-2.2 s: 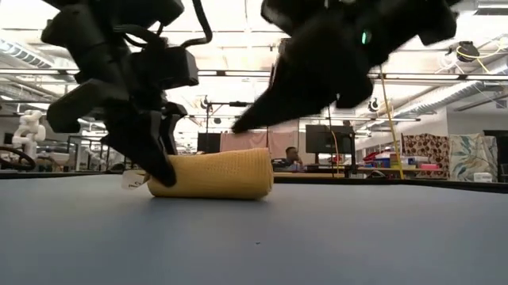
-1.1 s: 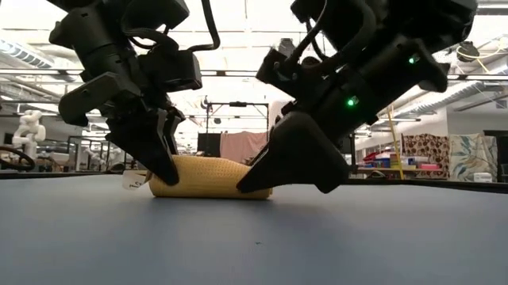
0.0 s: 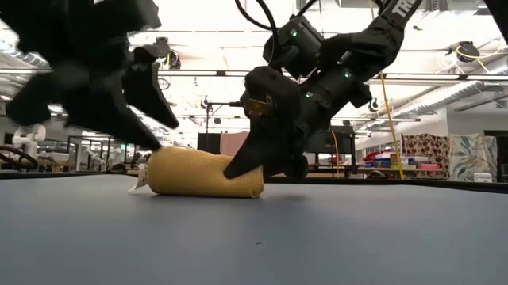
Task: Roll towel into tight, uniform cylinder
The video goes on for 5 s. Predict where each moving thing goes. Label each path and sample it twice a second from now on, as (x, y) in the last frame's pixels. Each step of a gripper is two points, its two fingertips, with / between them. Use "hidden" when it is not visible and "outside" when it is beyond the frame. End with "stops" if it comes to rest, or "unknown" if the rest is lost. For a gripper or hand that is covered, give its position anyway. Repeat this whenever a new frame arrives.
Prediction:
robot's left gripper: (177, 123)/(161, 140) (181, 163)/(165, 191) (175, 187)/(169, 197) (175, 187)/(169, 192) (172, 186)/(166, 187) (176, 184)/(172, 186) (179, 156)/(172, 165) (181, 139)/(168, 160) (190, 161)/(177, 183) (170, 187)/(164, 195) (163, 196)/(156, 201)
robot's right gripper: (239, 202)/(242, 206) (239, 200)/(243, 206) (257, 159)/(256, 167) (245, 158)/(245, 147) (237, 178)/(242, 165) (240, 192)/(244, 183) (242, 193)/(244, 192) (243, 193)/(245, 196) (247, 189)/(248, 194) (253, 139)/(251, 151) (242, 155)/(243, 144)

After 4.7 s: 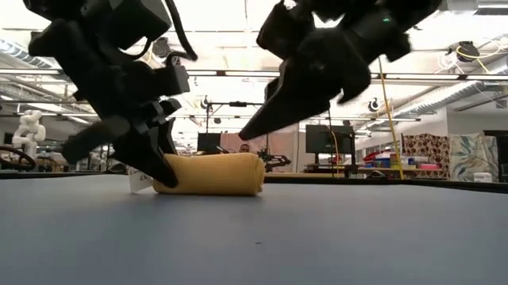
rolled yellow towel: (210, 175) (210, 176) (210, 176) (211, 176) (213, 171) (214, 172) (220, 176) (244, 173) (256, 171) (253, 174) (249, 176)
robot's left gripper: (166, 192)/(159, 199) (163, 198)/(157, 202) (165, 199)/(159, 202) (174, 193)/(169, 198) (176, 156)/(166, 171) (196, 138)/(182, 159) (184, 173)/(174, 187) (194, 184)/(193, 185) (209, 171)/(207, 172) (195, 169)/(192, 172) (226, 130)/(219, 136)
robot's right gripper: (244, 134)/(240, 138) (239, 172)/(239, 161) (235, 180)/(237, 164) (244, 193)/(246, 188) (248, 195)/(251, 197) (249, 187)/(251, 192) (246, 178)/(248, 184) (290, 129)/(285, 137) (278, 175)/(285, 167) (280, 201)/(283, 197) (277, 207)/(279, 203)

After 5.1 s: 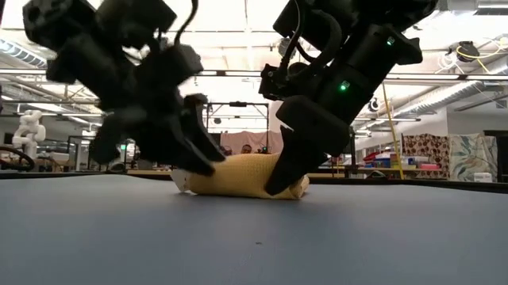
rolled yellow towel: (248, 177) (246, 177) (247, 177) (250, 176) (253, 175) (245, 173) (232, 173) (225, 174) stops
robot's left gripper: (224, 152)/(215, 161) (224, 157)/(216, 173) (227, 168)/(217, 188) (221, 188)/(217, 192) (221, 189)/(216, 192) (223, 188)/(219, 190) (205, 137)/(198, 138) (192, 148)/(182, 155) (212, 111)/(210, 121) (199, 113)/(176, 119) (191, 132)/(166, 146)
robot's right gripper: (277, 208)/(279, 204) (277, 210)/(279, 206) (277, 211)/(278, 207) (303, 155)/(301, 149) (273, 155)/(279, 140) (280, 198)/(286, 188) (277, 215)/(280, 211) (268, 220)/(270, 219) stops

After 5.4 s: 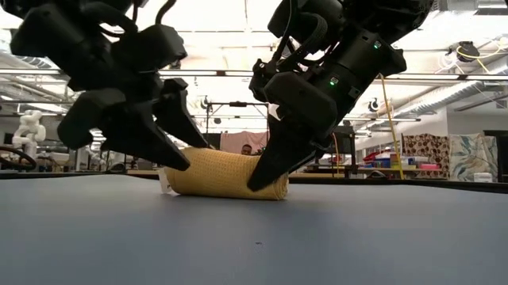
rolled yellow towel: (225, 174) (225, 177) (230, 174) (236, 172) (236, 174) (237, 176) (237, 174) (240, 178) stops
robot's left gripper: (205, 146)/(186, 166) (203, 165)/(186, 181) (202, 178)/(195, 180) (200, 179)/(194, 178) (200, 179)/(195, 177) (208, 176)/(201, 173) (213, 113)/(196, 109) (221, 163)/(204, 182) (228, 158)/(215, 177) (221, 181)/(210, 191) (217, 186)/(209, 191)
robot's right gripper: (266, 217)/(269, 216) (266, 217)/(268, 216) (274, 191)/(275, 185) (251, 129)/(255, 112) (245, 178)/(258, 159) (258, 199)/(271, 190) (261, 205)/(272, 198) (259, 205)/(270, 198) (260, 206)/(270, 199) (278, 157)/(284, 147) (261, 186)/(275, 170)

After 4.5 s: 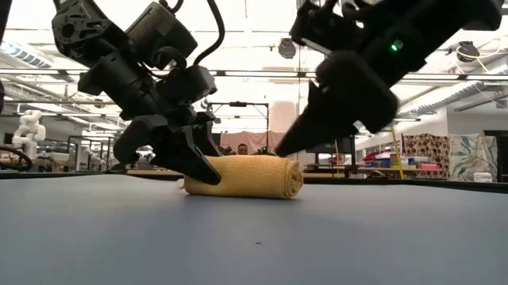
rolled yellow towel: (243, 177) (242, 177) (238, 176) (222, 174) (206, 175) (204, 176) (210, 175) (217, 173) stops
robot's left gripper: (221, 181)/(210, 191) (217, 186)/(209, 191) (218, 185)/(210, 190) (200, 131)/(175, 127) (189, 149)/(160, 162) (194, 174)/(178, 190) (193, 195)/(186, 196) stops
robot's right gripper: (278, 157)/(284, 147) (261, 186)/(275, 170) (271, 205)/(279, 200) (267, 209)/(271, 206) (249, 209)/(253, 210) (249, 210)/(252, 212) (291, 151)/(289, 154) (240, 154)/(247, 136) (234, 193)/(246, 170) (231, 200)/(239, 188) (243, 168)/(250, 141)

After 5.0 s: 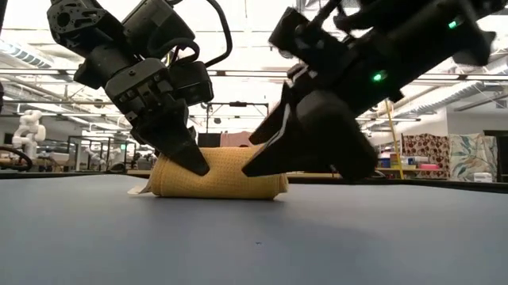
rolled yellow towel: (218, 173) (218, 174) (217, 174) (212, 174) (208, 173) (208, 172) (209, 173) (210, 172) (204, 171) stops
robot's left gripper: (191, 198)/(188, 194) (190, 198)/(187, 194) (190, 198)/(187, 194) (193, 197)/(190, 193) (199, 147)/(189, 139) (200, 144)/(182, 157) (193, 174)/(180, 188) (178, 193)/(172, 200) (171, 188)/(164, 192) (169, 195)/(164, 195) (170, 195)/(165, 195)
robot's right gripper: (243, 168)/(250, 141) (235, 187)/(245, 162) (234, 186)/(244, 161) (230, 196)/(233, 190) (229, 204)/(232, 206) (235, 196)/(238, 204) (233, 193)/(237, 202) (275, 178)/(273, 184) (258, 155)/(258, 146) (240, 155)/(245, 138) (208, 131)/(215, 128)

